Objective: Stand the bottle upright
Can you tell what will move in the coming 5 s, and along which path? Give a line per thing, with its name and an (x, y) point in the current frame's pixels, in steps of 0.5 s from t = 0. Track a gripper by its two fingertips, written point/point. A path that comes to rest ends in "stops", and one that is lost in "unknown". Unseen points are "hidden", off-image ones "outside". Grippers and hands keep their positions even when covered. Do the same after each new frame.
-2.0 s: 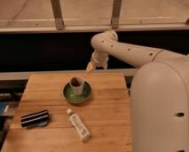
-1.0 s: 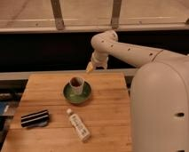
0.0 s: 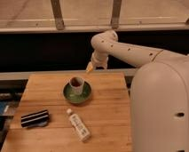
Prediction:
robot's right gripper: (88, 74)/(103, 69) (88, 74)/(103, 69) (83, 75)/(97, 68) (81, 84)/(96, 76) (81, 88)/(96, 81) (81, 88)/(96, 81) (75, 96)/(90, 88) (69, 105)/(83, 96) (66, 111)/(80, 102) (66, 111)/(80, 101) (63, 115)/(77, 105)

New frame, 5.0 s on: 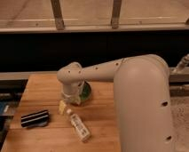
robot's right gripper: (63, 115)/(77, 105) (62, 116)/(76, 105) (62, 117)/(76, 107) (62, 117)/(75, 108) (61, 118)/(75, 108) (62, 118)/(75, 108) (62, 118)/(75, 109) (61, 119)/(75, 109) (61, 120)/(74, 109) (62, 120)/(76, 110) (63, 120)/(75, 111)

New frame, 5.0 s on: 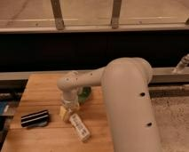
white labeled plastic bottle: (79, 126) (79, 126) (79, 126) (81, 121) (81, 113) (81, 105) (81, 97) (81, 92) (81, 91) (85, 89) (89, 85)
robot's right gripper: (63, 120)/(75, 111) (67, 117)/(70, 114) (68, 115)/(69, 114) (70, 109)/(71, 108) (74, 100)/(75, 99) (76, 90)/(77, 90) (77, 84)/(78, 83) (77, 79)/(78, 78) (77, 79)/(78, 78) (82, 75)/(83, 74) (85, 72)/(86, 71)

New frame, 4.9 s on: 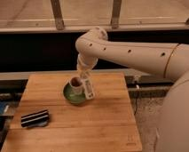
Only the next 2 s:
white labeled plastic bottle: (88, 87) (94, 81) (100, 81) (104, 84) (102, 83)
robot's right gripper: (84, 73)/(85, 72) (93, 68)/(94, 67) (99, 69)/(100, 68) (102, 72)/(103, 71) (101, 71)/(102, 71)

